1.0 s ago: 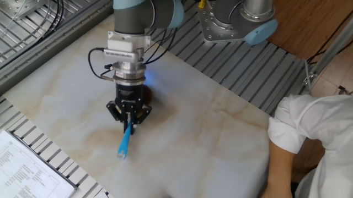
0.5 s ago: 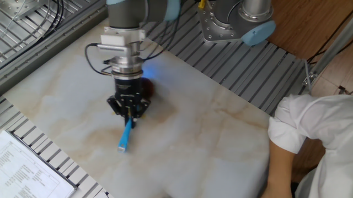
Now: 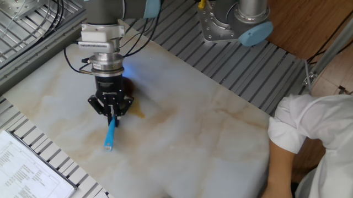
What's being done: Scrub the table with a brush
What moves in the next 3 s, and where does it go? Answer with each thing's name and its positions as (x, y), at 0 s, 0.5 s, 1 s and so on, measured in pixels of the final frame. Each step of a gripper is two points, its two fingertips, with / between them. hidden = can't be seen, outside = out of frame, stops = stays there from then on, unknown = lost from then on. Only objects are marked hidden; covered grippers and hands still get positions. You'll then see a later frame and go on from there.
blue-handled scrub brush: (117, 109) (118, 107) (119, 104) (120, 101) (123, 96) (126, 91) (126, 91)
gripper: (115, 126)/(114, 126) (130, 133)/(130, 133) (129, 129)/(129, 128) (117, 118)/(117, 118) (130, 112)/(114, 111) (131, 111)/(110, 109) (115, 102)/(114, 102)

